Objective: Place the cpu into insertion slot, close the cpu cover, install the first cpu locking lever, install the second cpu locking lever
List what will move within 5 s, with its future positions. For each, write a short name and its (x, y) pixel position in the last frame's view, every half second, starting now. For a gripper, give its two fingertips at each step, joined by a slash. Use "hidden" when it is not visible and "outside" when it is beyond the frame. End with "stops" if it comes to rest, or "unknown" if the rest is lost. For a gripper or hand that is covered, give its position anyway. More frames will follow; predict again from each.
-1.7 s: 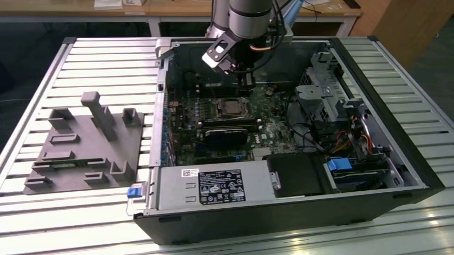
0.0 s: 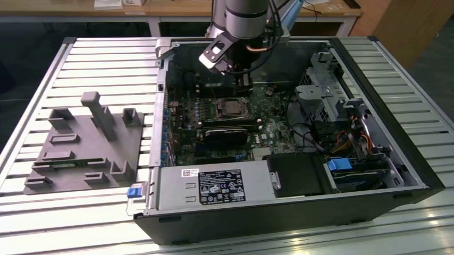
metal cpu locking lever: (241, 92) (240, 93) (238, 93) (237, 93) (235, 94) (234, 95) (232, 96) stops
gripper: (239, 99)/(239, 99) (238, 100)/(238, 99) (236, 101)/(236, 101) (233, 104)/(233, 103) (230, 105)/(230, 104) (228, 106)/(228, 105) (226, 107)/(226, 107) stops

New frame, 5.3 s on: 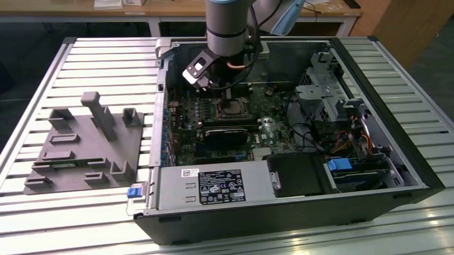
gripper: (226, 110)/(226, 109) (226, 109)/(226, 108) (229, 109)/(229, 108) (232, 108)/(232, 108) (233, 108)/(233, 108) (233, 108)/(233, 108) (233, 107)/(233, 107) (233, 106)/(233, 105) stops

